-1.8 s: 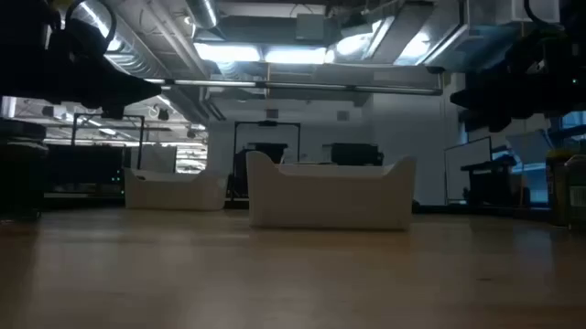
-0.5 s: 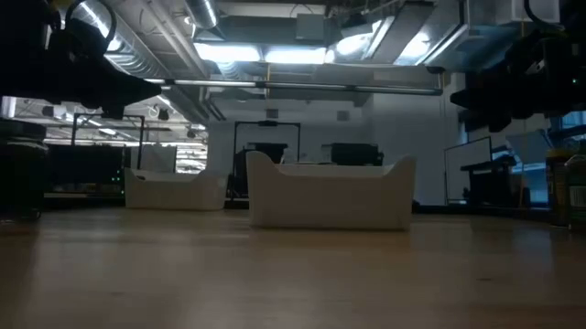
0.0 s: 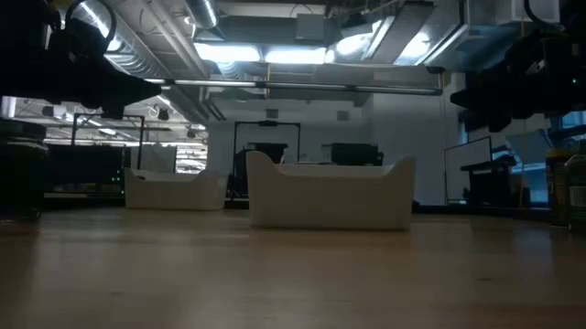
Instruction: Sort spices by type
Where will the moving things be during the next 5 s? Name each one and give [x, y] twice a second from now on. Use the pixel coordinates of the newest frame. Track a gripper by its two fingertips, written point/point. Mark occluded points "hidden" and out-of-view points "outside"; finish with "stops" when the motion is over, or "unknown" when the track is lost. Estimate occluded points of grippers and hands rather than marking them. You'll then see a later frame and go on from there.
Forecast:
robot's left gripper: [159, 93]/[159, 93] [159, 93]/[159, 93] [159, 93]/[159, 93] [160, 69]/[160, 69] [164, 35]/[164, 35] [198, 33]/[198, 33] outside outside [121, 70]/[121, 68] [102, 84]/[104, 68] [73, 102]/[60, 90]
robot's right gripper: [455, 102]/[454, 103] [455, 102]/[454, 103] [455, 103]/[454, 103] [455, 102]/[454, 103] [453, 86]/[453, 86] [457, 58]/[457, 58] [457, 56]/[457, 57] [450, 43]/[450, 43] [431, 54]/[431, 54] [428, 59]/[428, 60] [427, 64]/[427, 64]

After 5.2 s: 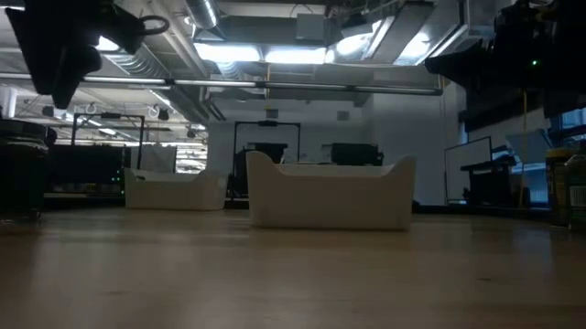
large glass jar of green herbs: [16, 171] [16, 171] [16, 171] [15, 171] [18, 172] [29, 173] [36, 174] [40, 172] [47, 170] [88, 148] [153, 114]
robot's left gripper: [60, 109]/[42, 98] [40, 125]/[12, 118] [28, 148]/outside [26, 156]/outside [22, 155]/[2, 151] [37, 157]/[25, 153] [34, 157]/[40, 157] [36, 158]/[55, 158] [47, 158]/[58, 158] [88, 134]/[98, 130] [152, 99]/[165, 94]

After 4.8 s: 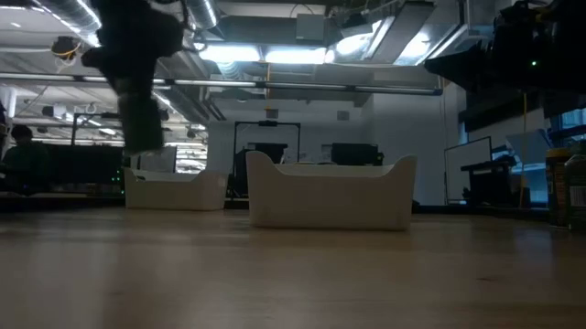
large glass jar of green herbs: [140, 118] [172, 108] [168, 131] [165, 155] [163, 169] [163, 177] [165, 180] stops
robot's left gripper: [135, 107]/[148, 102] [164, 101]/[178, 97] [160, 127]/[174, 128] [160, 146]/[174, 148] [155, 160]/[169, 162] [157, 168]/[172, 170] [159, 170]/[174, 172] [158, 170]/[174, 172] [155, 166]/[175, 170] [170, 137]/[188, 138] [207, 122]/[223, 120]

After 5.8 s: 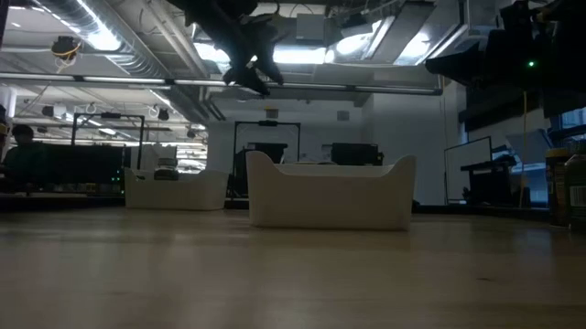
small dark-lidded spice jar: [325, 187] [325, 187] [325, 187] [325, 187] [325, 187] [325, 187] [325, 187] [325, 187] [325, 187] [325, 187] [324, 169]
robot's left gripper: [271, 93]/[283, 83] [285, 81]/[297, 69] [306, 77]/[319, 65] [325, 93]/[339, 83] [331, 121]/[344, 115] [331, 152]/[345, 148] [328, 164]/[342, 161] [324, 172]/[338, 170] [324, 177]/[338, 175] [326, 177]/[336, 176] [325, 156]/[335, 155]

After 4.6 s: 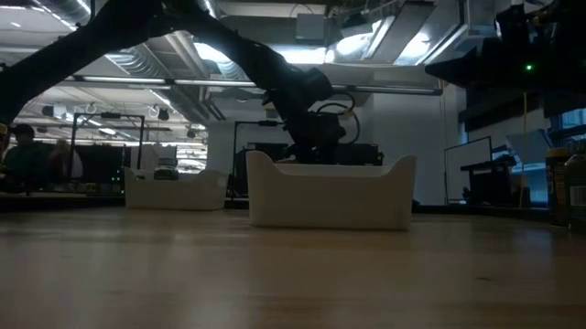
small dark-lidded spice jar: [325, 187] [323, 160] [302, 114] [264, 90] [231, 96] [211, 118] [205, 148] [197, 168] [189, 180] stops
robot's left gripper: [326, 177]/[336, 176] [322, 147]/[332, 147] [297, 98]/[306, 94] [253, 76]/[263, 73] [221, 85]/[231, 86] [209, 109]/[220, 110] [203, 138]/[214, 141] [196, 159]/[209, 161] [185, 171]/[198, 174] [186, 169]/[202, 172] [196, 126]/[214, 127]

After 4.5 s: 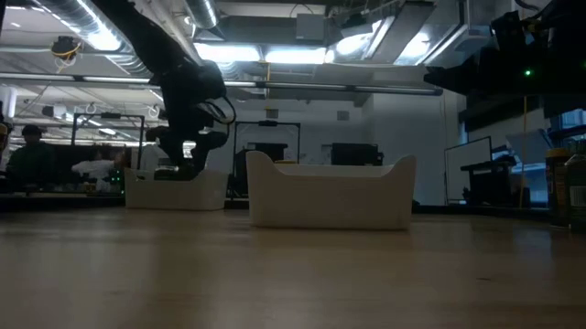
robot's left gripper: [186, 169]/[202, 172] [196, 126]/[214, 127] [222, 74]/[236, 67] [255, 68]/[265, 59] [253, 87]/[263, 80] [251, 92]/[260, 86] [246, 102]/[255, 97] stops
robot's right gripper: [427, 79]/[427, 79] [427, 79]/[427, 79] [427, 80]/[427, 80] [416, 89]/[416, 89] [407, 78]/[407, 79] [415, 46]/[415, 46] [468, 65]/[468, 65] [517, 86]/[517, 87] [547, 118]/[560, 118] [571, 145]/outside [561, 160]/[582, 154]

